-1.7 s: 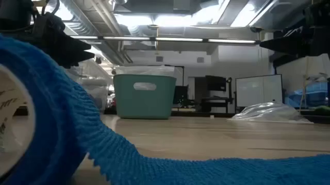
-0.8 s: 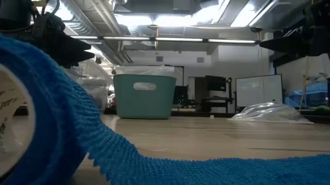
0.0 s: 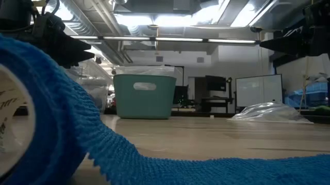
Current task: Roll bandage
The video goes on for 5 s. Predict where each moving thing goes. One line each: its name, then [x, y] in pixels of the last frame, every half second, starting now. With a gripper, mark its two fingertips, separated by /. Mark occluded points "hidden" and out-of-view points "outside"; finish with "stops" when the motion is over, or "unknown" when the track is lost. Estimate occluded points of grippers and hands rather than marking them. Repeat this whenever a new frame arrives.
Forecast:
robot's left gripper: [95, 60]/[92, 52] [95, 60]/[92, 52] [95, 60]/[92, 52] [96, 59]/[93, 54] [97, 53]/[96, 39] [100, 31]/[95, 14] [111, 23]/[105, 1] [132, 18]/outside [111, 25]/outside outside [18, 51]/[3, 4]
robot's right gripper: [261, 47]/[261, 47] [261, 47]/[261, 47] [261, 47]/[261, 47] [261, 47]/[261, 47] [261, 46]/[261, 46] [263, 42]/[262, 42] [263, 42]/[262, 42] [271, 32]/[270, 33] [286, 21]/[283, 23] [285, 43]/[285, 43] [283, 41]/[280, 42]

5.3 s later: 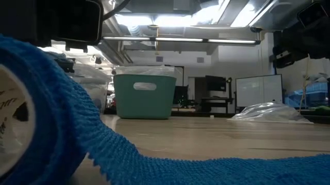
blue bandage roll: [54, 123] [54, 123] [70, 113] [64, 113] [58, 113] [52, 113] [60, 112] [67, 108] [62, 108] [72, 113] [226, 31]
robot's left gripper: [12, 106]/outside [23, 91]/outside outside outside [7, 117]/outside outside outside [3, 86]/outside outside outside outside
robot's right gripper: [283, 41]/[280, 43] [282, 43]/[280, 44] [282, 44]/[280, 45] [280, 46]/[278, 48] [280, 46]/[278, 48] [280, 46]/[278, 48] [280, 47]/[278, 48] [280, 47]/[278, 48] [281, 51]/[279, 52] [281, 50]/[279, 51] [277, 17]/[275, 18]

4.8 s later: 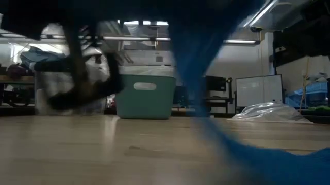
blue bandage roll: [201, 21] [263, 46] [254, 30] [249, 22] [246, 21] [245, 20] [243, 20] [242, 19] [242, 18] [243, 17] [247, 14]
robot's right gripper: [279, 37]/[277, 38] [273, 4]/[271, 5] [268, 22]/[256, 27] [273, 52]/[257, 52] [273, 59]/[257, 61] [272, 58]/[257, 62] [270, 54]/[256, 59] [270, 52]/[256, 57] [267, 67]/[259, 70] [260, 59]/[255, 62] [268, 21]/[267, 21]

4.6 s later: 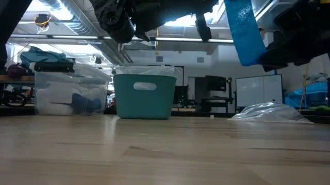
blue bandage roll: [243, 17] [247, 13] [251, 10] [255, 6] [260, 2] hidden hidden hidden [268, 10] [263, 1] [253, 1]
robot's left gripper: outside outside [241, 14]/[242, 13] outside outside outside outside outside [260, 0]/outside outside outside
robot's right gripper: [260, 59]/[255, 62] [270, 9]/[270, 10] outside outside outside [258, 1]/[247, 15] [260, 17]/[247, 31] outside/[279, 14] outside [307, 4]/[281, 18] outside/[272, 1]

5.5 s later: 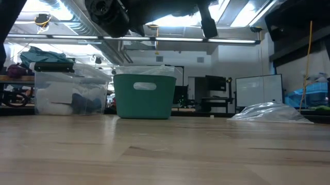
blue bandage roll: hidden hidden [263, 1] hidden hidden hidden hidden hidden hidden [255, 1] hidden
robot's right gripper: [296, 7]/[274, 20] outside outside outside outside outside outside outside outside outside outside

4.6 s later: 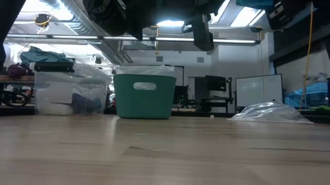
blue bandage roll: [255, 1] hidden hidden [283, 21] [294, 78] [300, 105] [308, 111] [319, 114] [323, 116] stops
robot's left gripper: outside outside outside outside outside outside outside outside outside outside [252, 15]/[254, 5]
robot's right gripper: outside outside outside [283, 18]/[282, 18] [296, 80]/[296, 81] [306, 108]/[306, 108] [314, 106]/[303, 118] outside/[328, 132] outside outside outside

